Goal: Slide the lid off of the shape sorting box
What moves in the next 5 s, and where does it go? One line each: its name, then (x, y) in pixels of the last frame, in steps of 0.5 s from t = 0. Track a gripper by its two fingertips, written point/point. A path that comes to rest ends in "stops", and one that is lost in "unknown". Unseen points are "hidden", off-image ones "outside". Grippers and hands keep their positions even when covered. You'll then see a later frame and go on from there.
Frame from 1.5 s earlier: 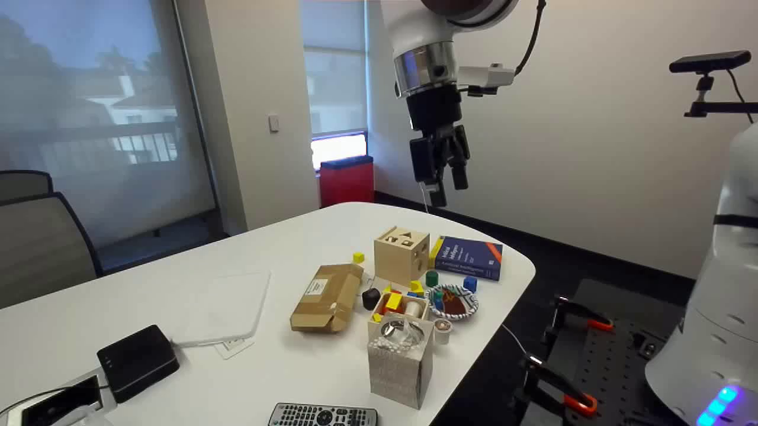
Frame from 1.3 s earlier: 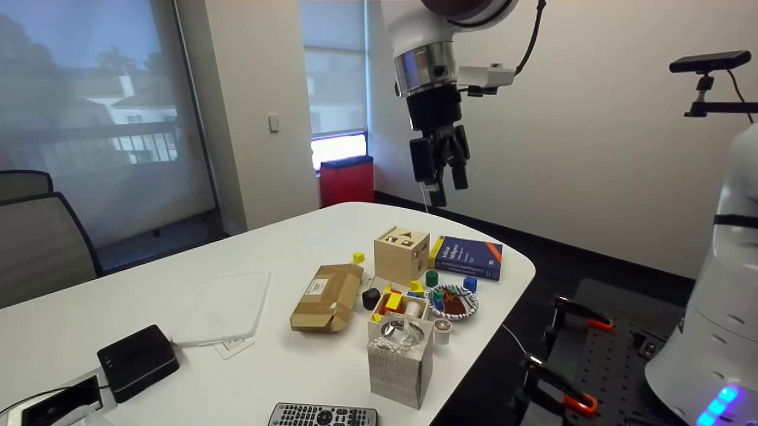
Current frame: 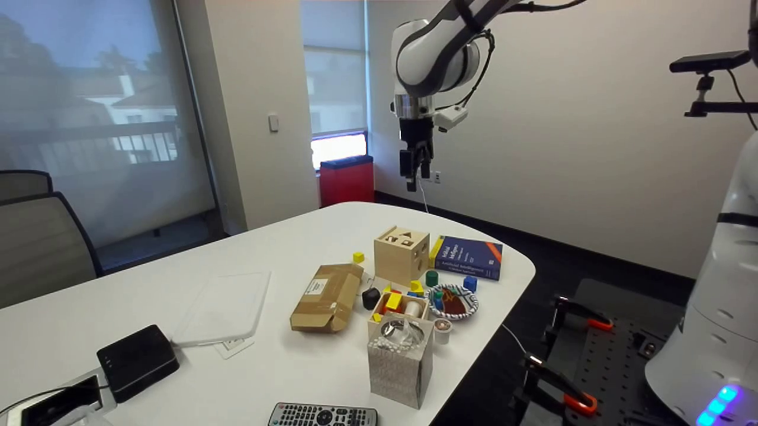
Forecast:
gripper: (424, 178)/(412, 191) (418, 195)/(408, 207) (416, 198)/(405, 210) (414, 205)/(403, 216) (407, 213)/(398, 224) (403, 223)/(393, 233) (402, 228)/(391, 239) (402, 231)/(392, 242) (402, 230)/(391, 241) stops

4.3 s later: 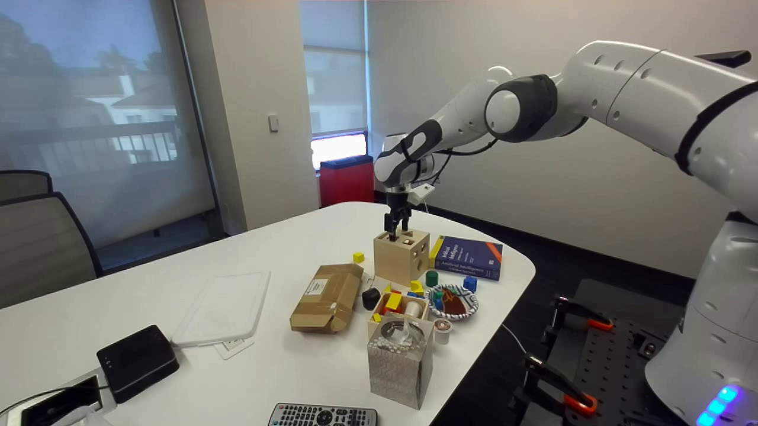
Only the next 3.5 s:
gripper: (404, 230)/(393, 240) (407, 229)/(395, 239) (409, 228)/(397, 237) (411, 226)/(399, 236) (417, 225)/(404, 234) (418, 224)/(405, 233) (417, 220)/(404, 229) (407, 208)/(394, 215)

